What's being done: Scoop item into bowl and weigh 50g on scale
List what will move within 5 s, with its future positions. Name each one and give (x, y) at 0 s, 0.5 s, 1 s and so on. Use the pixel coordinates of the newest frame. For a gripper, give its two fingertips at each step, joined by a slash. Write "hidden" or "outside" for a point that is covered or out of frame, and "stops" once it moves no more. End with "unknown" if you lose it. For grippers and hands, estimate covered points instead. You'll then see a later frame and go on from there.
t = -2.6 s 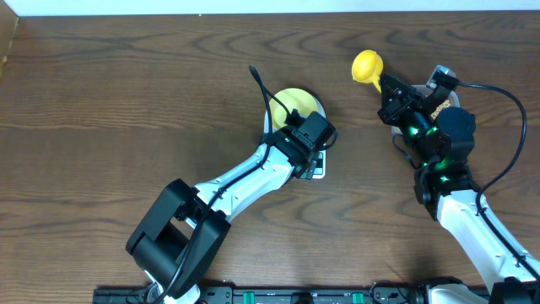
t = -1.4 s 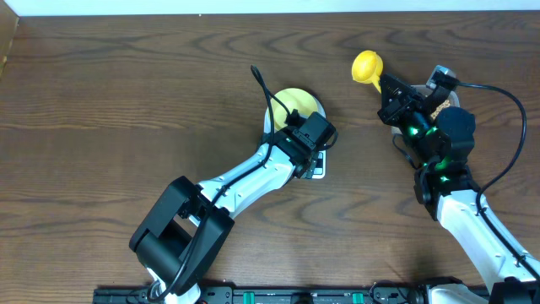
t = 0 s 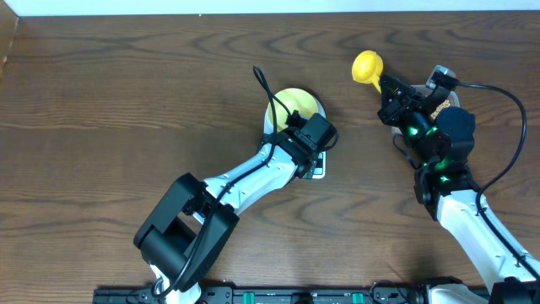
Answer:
yellow measuring scoop: (370, 72) (371, 71) (371, 71) (371, 71) (371, 75) (370, 83) stops

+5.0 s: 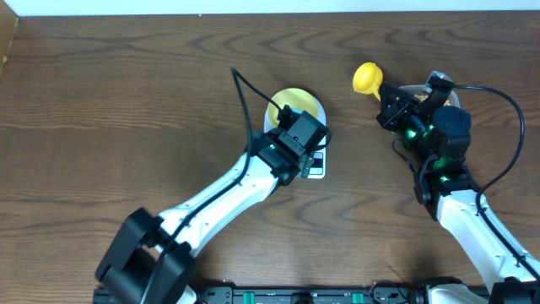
robot's left gripper: (262, 143)/(298, 155) (262, 144)/(299, 159) (240, 133)/(278, 143) (212, 129)/(251, 134) (211, 130)/(250, 135) (239, 153)/(275, 165) (250, 159)/(284, 170) (258, 154)/(292, 164) (261, 149)/(296, 159) stops

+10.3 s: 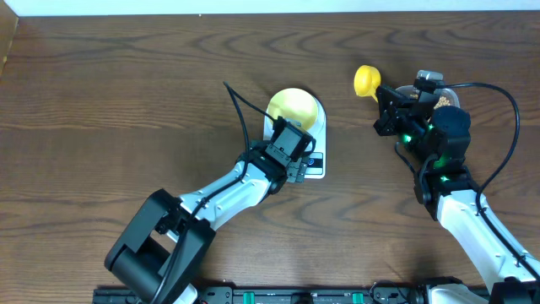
yellow measuring scoop: (370, 84) (370, 84) (369, 88) (368, 91) (368, 94) (368, 97) (368, 102) (369, 106) (371, 106) (378, 104) (385, 102)
robot's left gripper: (263, 150)/(297, 161) (263, 149)/(297, 159) (259, 148)/(294, 159) (259, 149)/(294, 160) (259, 149)/(294, 160) (259, 149)/(294, 160) (259, 149)/(294, 160) (259, 149)/(294, 160) (259, 146)/(295, 156) (241, 127)/(281, 133) (227, 124)/(267, 128)
robot's right gripper: (379, 89)/(379, 89) (379, 89)/(379, 89) (378, 92)/(378, 92) (377, 95)/(377, 95) (377, 96)/(377, 96) (377, 99)/(377, 99) (375, 107)/(375, 107) (375, 107)/(375, 107) (377, 107)/(377, 107) (383, 105)/(383, 105) (392, 103)/(392, 103)

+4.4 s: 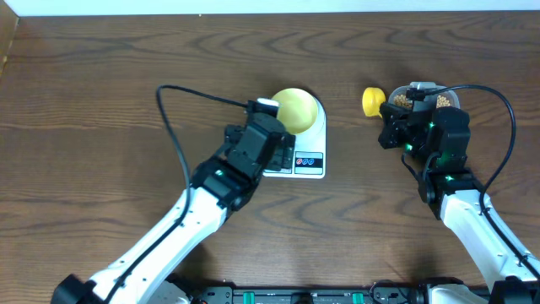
yellow measuring scoop: (376, 105) (383, 103) (390, 102) (395, 104) (392, 109) (400, 89) (398, 68) (397, 68) (397, 69) (395, 72) (394, 75)
robot's left gripper: (247, 129)/(286, 136) (233, 125)/(273, 130) (199, 124)/(238, 124) (185, 124)/(225, 123) (179, 125)/(219, 122) (179, 123)/(219, 120) (202, 133)/(241, 137) (246, 149)/(280, 163) (249, 149)/(284, 160) (261, 155)/(296, 166) (267, 158)/(300, 170)
robot's right gripper: (383, 105)/(383, 105) (389, 104)/(389, 104) (397, 101)/(397, 101) (403, 106)/(403, 106) (403, 110)/(403, 110) (409, 84)/(409, 84) (405, 76)/(405, 76) (405, 76)/(405, 76) (404, 77)/(404, 77) (403, 79)/(403, 79) (401, 82)/(401, 82)

